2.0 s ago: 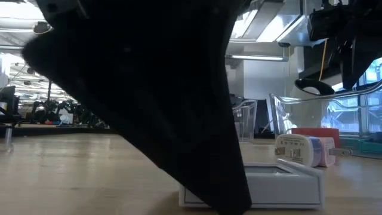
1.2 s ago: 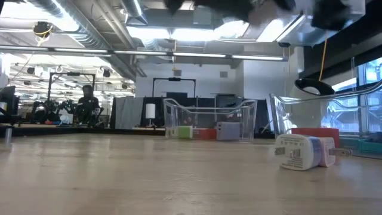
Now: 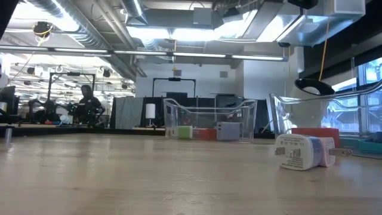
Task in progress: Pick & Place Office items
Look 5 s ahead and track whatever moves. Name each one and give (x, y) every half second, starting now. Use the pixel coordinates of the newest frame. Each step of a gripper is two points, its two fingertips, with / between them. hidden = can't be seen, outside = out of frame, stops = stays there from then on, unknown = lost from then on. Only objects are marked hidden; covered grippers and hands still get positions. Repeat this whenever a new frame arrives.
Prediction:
white rectangular box: hidden hidden (284, 6) (339, 37) (365, 91) (360, 133) stops
white and blue charger: (298, 152) (298, 152) (298, 152) (298, 152) (298, 152) (298, 152) (294, 151) (282, 140) (241, 86) (211, 84) (193, 111)
robot's left gripper: outside outside outside (281, 0)/outside (296, 65)/(350, 38) (285, 129)/(347, 124) (276, 159)/(333, 166) (288, 154)/(316, 155) (252, 62)/(267, 57) (205, 94)/(213, 94) (192, 118)/(199, 118)
robot's right gripper: outside outside outside (339, 31)/(337, 36) (367, 84)/(365, 88) (369, 87)/(362, 94) (371, 83)/(359, 97) (372, 83)/(360, 96) (354, 30)/(338, 49) (296, 6)/(294, 16) (290, 14)/(291, 19)

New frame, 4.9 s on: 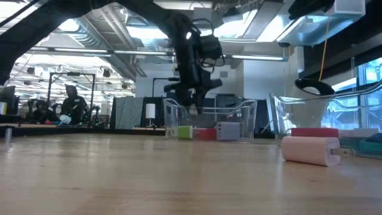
white and blue charger: (193, 110) (193, 118) (194, 133) stops
pink charger: (312, 150) (312, 150) (312, 150) (312, 150) (312, 150) (312, 150) (311, 149) (311, 148) (292, 56) hidden hidden
robot's left gripper: (192, 113)/(199, 113) (191, 121)/(200, 122) (209, 101)/(221, 98) (262, 76)/(270, 72) (318, 53)/(334, 40) (317, 104)/(315, 101) (317, 144)/(308, 148) (310, 154)/(305, 157) (290, 66)/(301, 60) outside outside
robot's right gripper: (291, 12)/(291, 19) (288, 17)/(291, 22) (290, 14)/(292, 22) (299, 20)/(298, 28) (308, 16)/(303, 27) (306, 16)/(302, 28) (303, 20)/(300, 31) (303, 21)/(300, 32) (304, 22)/(300, 32) (304, 21)/(300, 31) (298, 23)/(297, 32)

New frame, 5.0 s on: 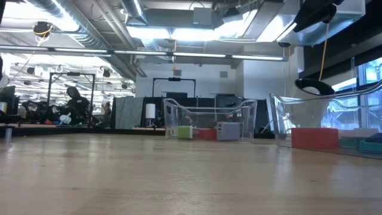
pink charger: hidden (196, 53) (196, 93) (195, 107) (197, 116) (199, 125) stops
robot's left gripper: outside (193, 39)/(195, 35) (189, 97)/(197, 94) (190, 111)/(199, 109) (190, 110)/(201, 108) (193, 77)/(203, 72) (173, 31)/(181, 21) (123, 18)/(130, 8) (115, 23)/(120, 7) (119, 45)/(118, 23) (114, 67)/(115, 49)
robot's right gripper: (298, 23)/(297, 32) (289, 17)/(291, 27) (287, 18)/(290, 28) (286, 19)/(290, 28) (286, 19)/(290, 28) (287, 20)/(289, 27) (294, 27)/(296, 36) (297, 43)/(296, 58) (294, 45)/(289, 66) (294, 37)/(286, 58) (299, 46)/(290, 67)

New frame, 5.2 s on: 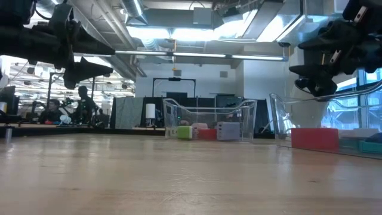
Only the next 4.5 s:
robot's right gripper: (300, 48)/(291, 69) (300, 48)/(291, 69) (302, 36)/(292, 59) outside/(305, 18) outside/(312, 5) stops

